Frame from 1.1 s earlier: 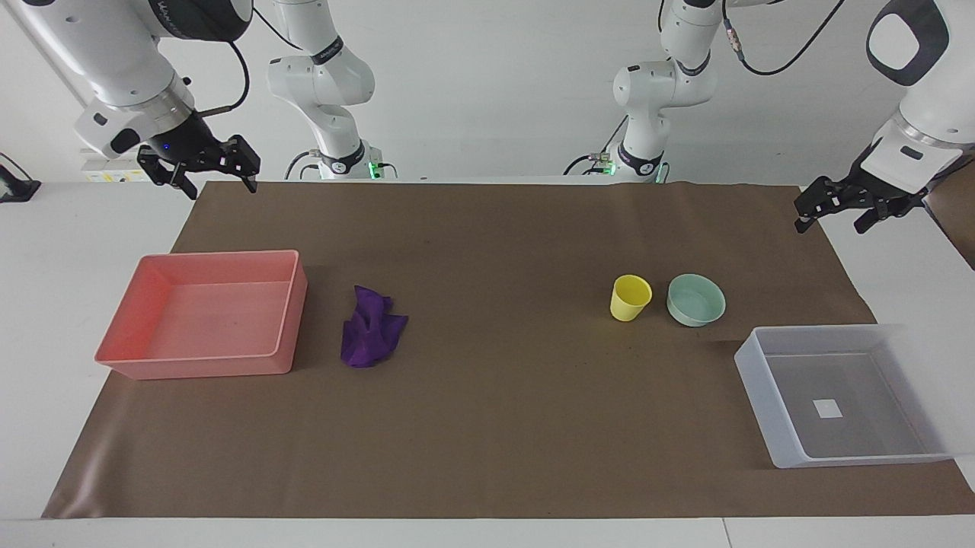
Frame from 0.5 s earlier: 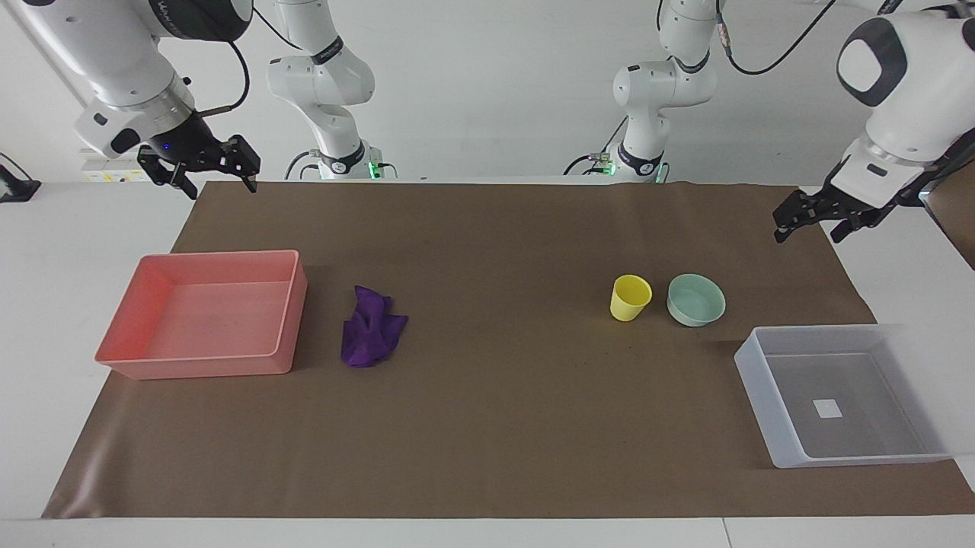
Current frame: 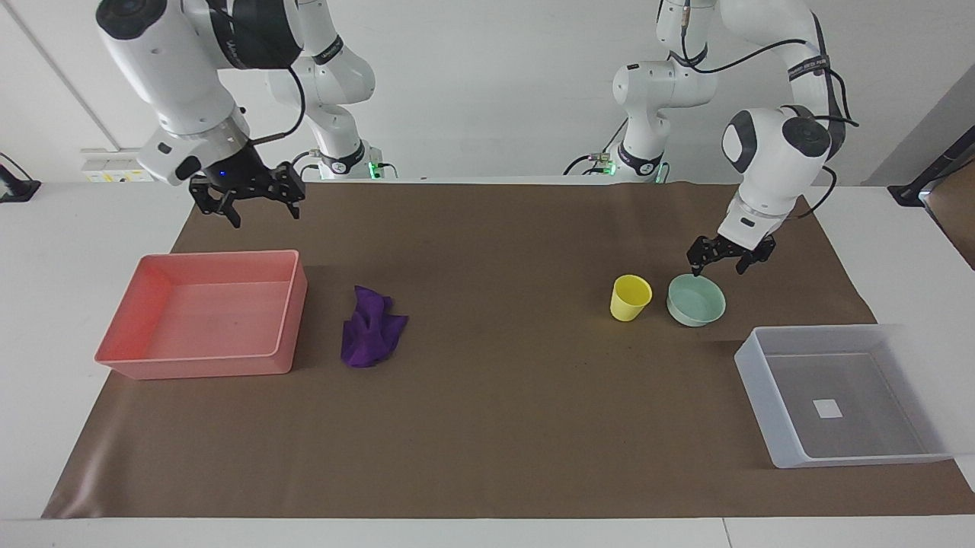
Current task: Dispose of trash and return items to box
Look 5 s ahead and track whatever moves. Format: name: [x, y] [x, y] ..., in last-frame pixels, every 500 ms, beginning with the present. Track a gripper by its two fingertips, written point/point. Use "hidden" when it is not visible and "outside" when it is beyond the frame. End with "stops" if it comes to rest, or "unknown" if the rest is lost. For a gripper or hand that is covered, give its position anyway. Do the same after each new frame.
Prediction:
purple cloth: [372, 327] [372, 327] [372, 329] [370, 331] [350, 316] [282, 293] [207, 292] [225, 307] [233, 317] stops
pale green bowl: [696, 300] [696, 300] [700, 296] [741, 284] [805, 324] [829, 404] [831, 414] stops
robot's left gripper: [699, 273]/[740, 270] [691, 296]/[729, 293] [701, 317]/[715, 314] [747, 272]/[748, 271] [837, 324]/[838, 324] [836, 407]/[837, 406] [844, 412]/[849, 408] [839, 409]/[866, 391] [797, 326]/[839, 315] [653, 289]/[694, 285] [638, 288]/[669, 282]
robot's right gripper: [238, 222]/[293, 215] [314, 295]/[362, 286] [338, 329]/[380, 319] [356, 332]/[371, 328] [352, 309]/[357, 308] [260, 282]/[265, 281] [194, 293]/[199, 292] [213, 302]/[221, 300] [198, 294]/[244, 288] [248, 274]/[298, 270] [233, 224]/[286, 221]

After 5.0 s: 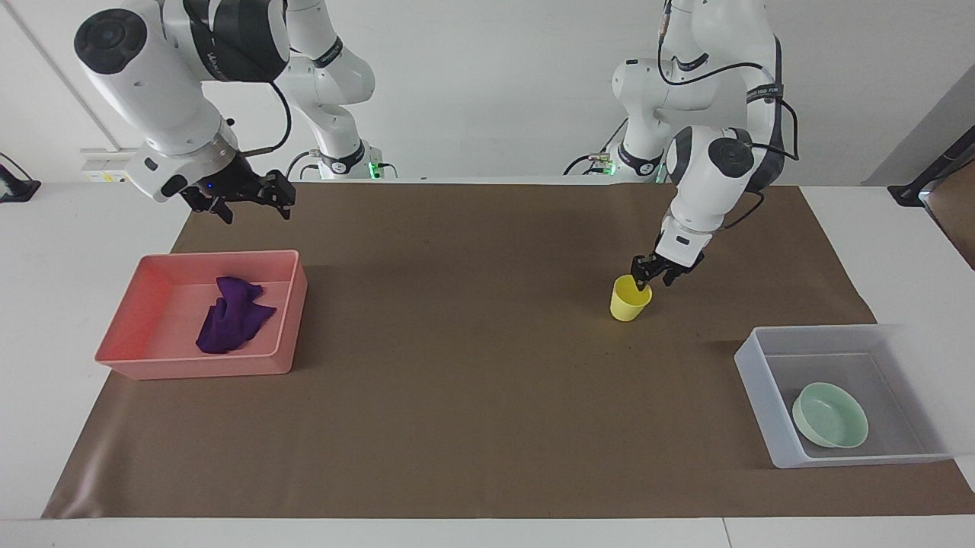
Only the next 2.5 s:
yellow cup: [631, 297] [631, 297] [716, 300] [837, 335] [857, 397] [852, 416]
robot's left gripper: [639, 289]/[667, 283] [646, 295]/[648, 295] [722, 278]/[723, 278] [881, 329]/[882, 328] [872, 389]/[873, 388] [858, 412]/[875, 399]
robot's right gripper: [232, 220]/[286, 216] [212, 184]/[267, 177] stops

